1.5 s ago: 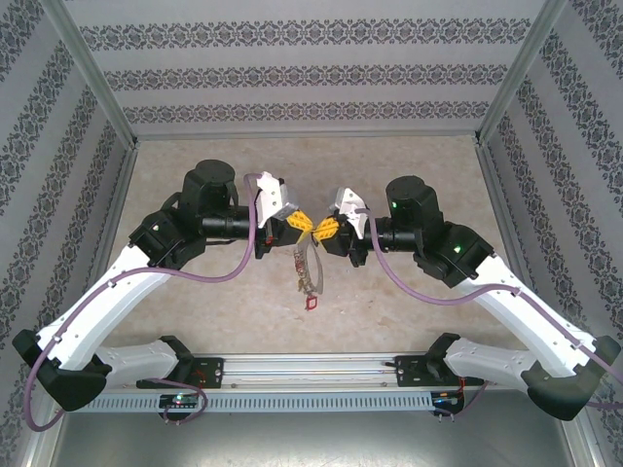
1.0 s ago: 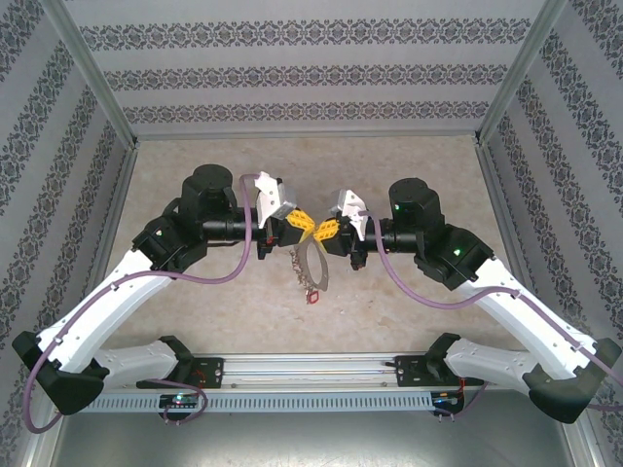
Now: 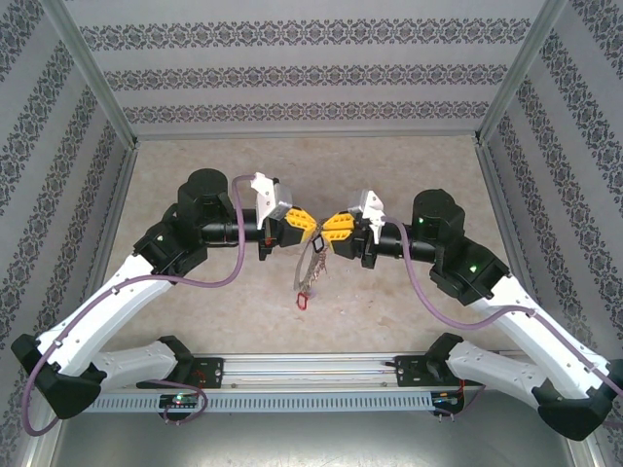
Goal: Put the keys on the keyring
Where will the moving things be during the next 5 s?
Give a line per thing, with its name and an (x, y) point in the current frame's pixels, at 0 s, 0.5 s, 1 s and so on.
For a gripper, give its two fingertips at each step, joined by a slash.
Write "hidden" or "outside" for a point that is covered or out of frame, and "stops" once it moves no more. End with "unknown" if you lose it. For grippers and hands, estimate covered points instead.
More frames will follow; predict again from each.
robot's left gripper: (316, 226)/(316, 226) (315, 229)/(315, 229) (313, 224)/(314, 234) (305, 217)/(308, 231) (309, 227)/(312, 237) (311, 236)/(311, 236) (313, 237)/(313, 237) (314, 234)/(314, 234) stops
robot's right gripper: (322, 235)/(324, 228) (316, 234)/(318, 227) (319, 234)/(319, 233) (317, 234)/(317, 234) (316, 237)/(316, 236) (316, 238)/(317, 238) (326, 245)/(328, 237) (325, 245)/(327, 238) (320, 257)/(323, 243) (311, 252)/(314, 239) (312, 246)/(312, 245)

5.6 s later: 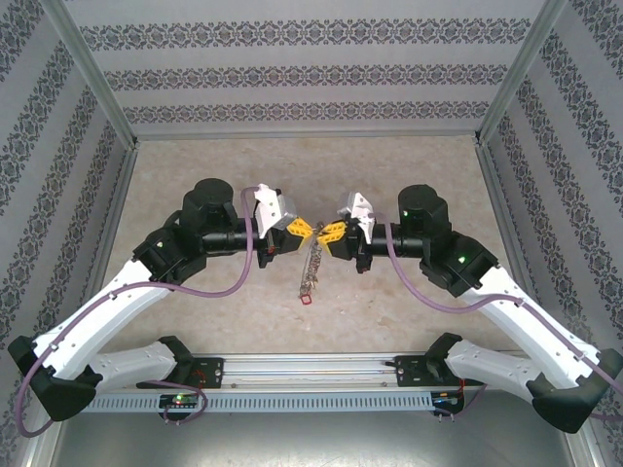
metal keyring plate with tagged keys: (311, 262) (312, 252) (312, 240) (311, 227) (310, 219) (310, 219) (307, 226) (303, 242) (300, 258) (298, 280) (311, 297)
key with black tag: (319, 236) (316, 225) (315, 213) (315, 202) (317, 195) (328, 197) (337, 207) (337, 228) (337, 250) (333, 276) (350, 296)
robot's left gripper: (312, 232)/(312, 232) (308, 224)/(313, 238) (298, 228)/(309, 249) (302, 221)/(321, 256) (304, 221)/(315, 236) (301, 224)/(301, 224) (304, 223)/(304, 223) (306, 233)/(306, 233) (295, 252)/(295, 252) (289, 279)/(289, 279) (304, 294)/(304, 294)
robot's right gripper: (318, 240)/(318, 239) (316, 230)/(316, 229) (312, 213)/(313, 212) (313, 200)/(314, 199) (314, 197)/(315, 196) (326, 201)/(327, 201) (341, 215)/(347, 210) (353, 228)/(361, 223) (372, 227)/(391, 221) (381, 218)/(404, 214) (386, 212)/(418, 209)

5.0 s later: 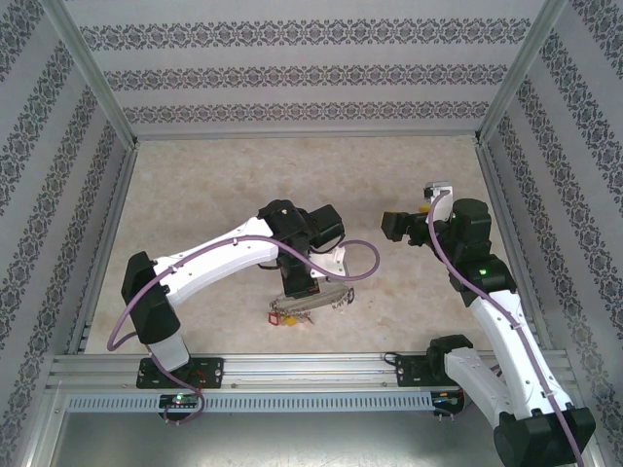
key with black tag: (350, 296) (341, 294) (338, 299) (343, 297) (349, 291) (354, 287) stops
robot's left gripper: (304, 294)/(304, 294) (299, 293)/(299, 293) (299, 297)/(299, 297) (305, 293)/(305, 293) (305, 276)/(306, 282) (300, 262)/(302, 270) (282, 239)/(295, 260) (217, 217)/(253, 231) (174, 224)/(211, 223) (181, 227)/(215, 226) (182, 219)/(217, 219)
robot's right gripper: (386, 212)/(418, 209) (387, 213)/(419, 210) (388, 214)/(419, 212) (389, 214)/(420, 212) (389, 213)/(420, 212) (389, 213)/(420, 212) (391, 217)/(423, 217) (399, 220)/(432, 222) (397, 217)/(430, 216) (399, 216)/(432, 216) (402, 213)/(434, 213)

